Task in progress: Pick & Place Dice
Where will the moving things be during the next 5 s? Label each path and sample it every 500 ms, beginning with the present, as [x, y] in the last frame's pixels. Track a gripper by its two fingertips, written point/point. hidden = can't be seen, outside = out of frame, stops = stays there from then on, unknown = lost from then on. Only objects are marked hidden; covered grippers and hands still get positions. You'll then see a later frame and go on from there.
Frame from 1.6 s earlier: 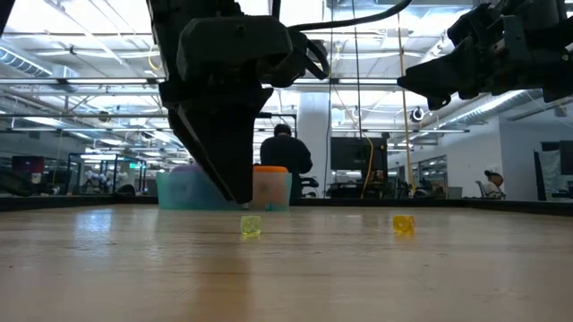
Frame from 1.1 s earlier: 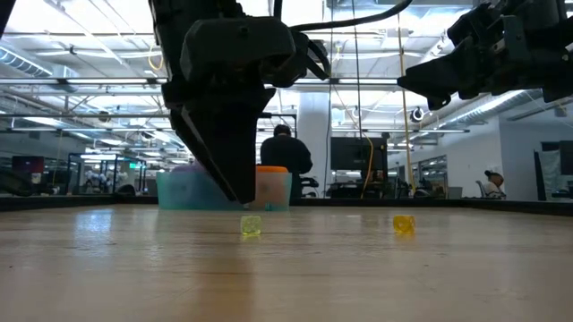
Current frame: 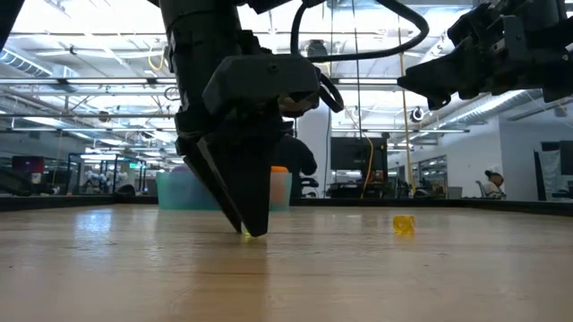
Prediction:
translucent yellow-green die: [252, 226] [252, 226] [253, 226] [255, 226] [257, 226] [255, 226] [255, 226] [253, 226] [252, 226] [263, 213] [279, 183]
robot's left gripper: [247, 230]/[261, 233] [250, 229]/[265, 232] [251, 225]/[264, 226] [254, 224]/[254, 224] [254, 224]/[255, 224] [249, 224]/[257, 225] [252, 222]/[260, 223] [245, 231]/[254, 233] [247, 231]/[255, 232] [256, 230]/[258, 230] [281, 184]/[285, 183]

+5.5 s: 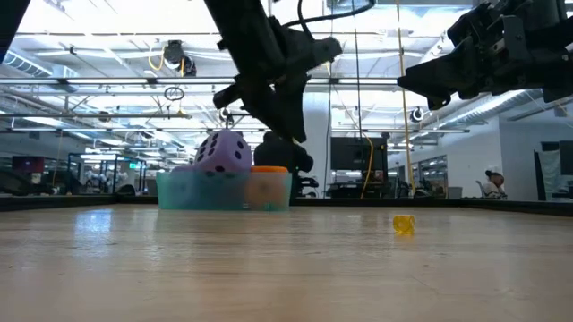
translucent yellow-green die: [299, 137] [294, 143] [286, 146] [278, 149] [270, 152] [267, 153] [267, 153] hidden hidden hidden hidden
robot's left gripper: [298, 142]/[302, 141] [295, 145]/[300, 144] [290, 145]/[295, 144] [278, 152]/[283, 152] [272, 154]/[277, 154] [268, 155]/[273, 155] [268, 155]/[273, 155] [266, 155]/[276, 155] [264, 155]/[280, 155] [282, 112]/[294, 109] [299, 76]/[307, 64]

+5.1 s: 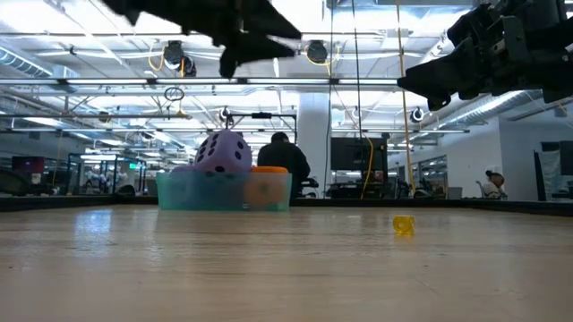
robot's left gripper: [298, 55]/[304, 41] [201, 60]/[196, 48] [154, 67]/[146, 57] [138, 83]/[131, 75] stops
robot's right gripper: [405, 82]/[398, 89] [405, 81]/[398, 89] [405, 81]/[398, 89] [405, 82]/[398, 89] [405, 82]/[398, 89] [405, 82]/[398, 89] [407, 58]/[399, 68] outside/[393, 0] [404, 32]/[394, 42] [398, 87]/[376, 92] [450, 194]/[414, 193]

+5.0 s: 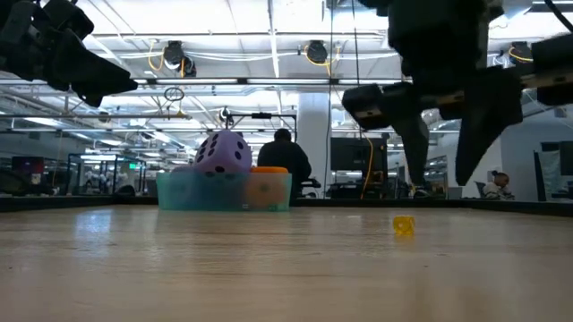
translucent amber die: [404, 224] [404, 224] [404, 224] [404, 224] [399, 224] [399, 224] [400, 224] [389, 199] [372, 158] [312, 56] [288, 57]
robot's right gripper: [450, 194]/[414, 193] [418, 204]/[389, 202] [417, 223]/[389, 219] [408, 233]/[380, 229] [406, 234]/[378, 230] [406, 234]/[379, 230] [403, 241]/[379, 238] [398, 241]/[384, 240] [378, 195]/[365, 195] [306, 51]/[302, 54] [286, 52]/[287, 54]

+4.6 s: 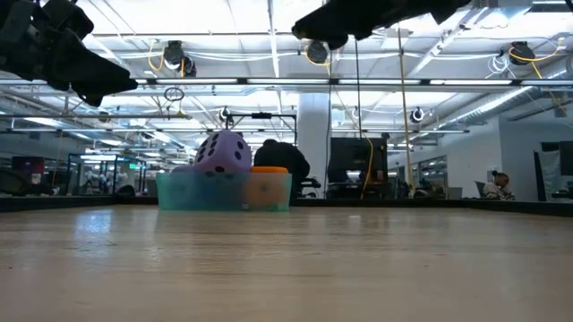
translucent amber die: [298, 32] [286, 63] [254, 96] [253, 130] [263, 148] [265, 153] [268, 157] stops
robot's right gripper: [298, 37]/[295, 40] [283, 64]/[284, 66] [242, 92]/[244, 93] [251, 132]/[253, 133] [262, 157]/[264, 158] stops

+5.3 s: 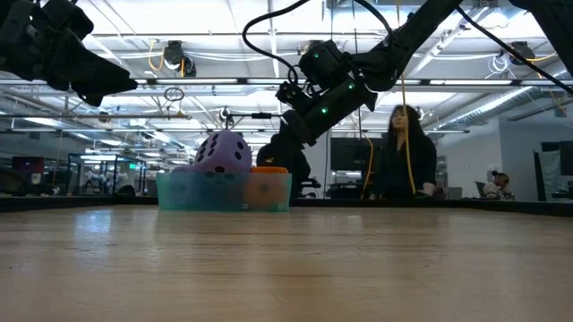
translucent amber die: [269, 158] [275, 168] [277, 169] [277, 169] [277, 173] [278, 176] [278, 176] hidden hidden hidden hidden
robot's right gripper: [263, 160]/[266, 160] [273, 175]/[275, 174] [269, 171]/[272, 170] [270, 173]/[273, 172] [273, 178]/[276, 177] [276, 182]/[278, 180] [277, 183]/[279, 181] [270, 174]/[274, 174] [263, 133]/[268, 137] [297, 86]/[297, 100] [374, 30]/[361, 54]

